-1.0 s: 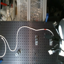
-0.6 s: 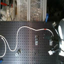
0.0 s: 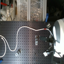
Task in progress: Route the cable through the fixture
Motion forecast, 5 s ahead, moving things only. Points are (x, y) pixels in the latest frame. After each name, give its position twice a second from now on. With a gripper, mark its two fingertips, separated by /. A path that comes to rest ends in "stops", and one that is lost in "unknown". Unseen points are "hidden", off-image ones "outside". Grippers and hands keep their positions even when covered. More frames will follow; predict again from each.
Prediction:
robot's right gripper: (52, 40)/(52, 39) (50, 41)/(50, 40) (48, 41)/(48, 40) (45, 42)/(45, 41) (46, 41)/(46, 41) (47, 42)/(47, 41) (46, 40)/(46, 40) (48, 42)/(48, 41) (52, 42)/(52, 42) (50, 41)/(50, 41) (48, 40)/(49, 39)

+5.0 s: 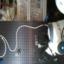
robot's right gripper: (48, 40)/(49, 39) (48, 40)/(49, 40) (50, 40)/(50, 39) (50, 39)/(50, 38) (48, 39)/(48, 39) (47, 39)/(48, 39) (47, 39)/(48, 39) (48, 39)/(48, 39) (48, 38)/(48, 38) (47, 38)/(48, 37) (47, 35)/(48, 35)

